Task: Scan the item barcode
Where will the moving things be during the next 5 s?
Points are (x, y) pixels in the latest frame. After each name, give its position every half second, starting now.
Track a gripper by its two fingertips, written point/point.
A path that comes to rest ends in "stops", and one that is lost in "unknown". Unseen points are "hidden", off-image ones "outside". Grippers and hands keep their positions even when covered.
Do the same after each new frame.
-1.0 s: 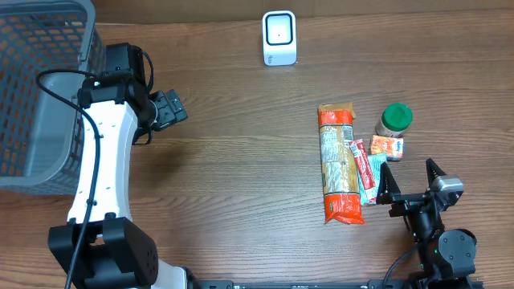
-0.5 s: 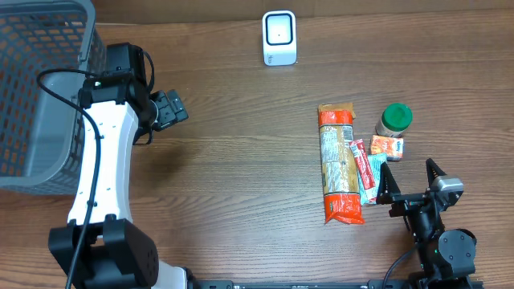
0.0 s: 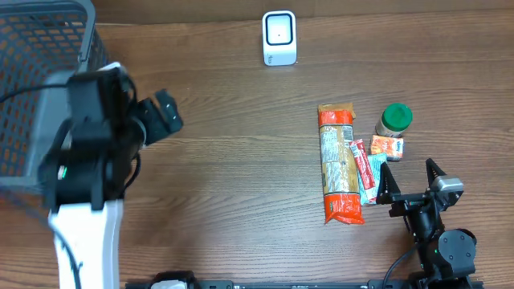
robot's left gripper: (126, 123)/(171, 104) (122, 126)/(168, 106) (141, 159)/(186, 144) (157, 213)/(197, 199) (138, 160)/(182, 153) (139, 157)/(184, 159) (162, 164)/(199, 162) (167, 171)/(205, 168) stops

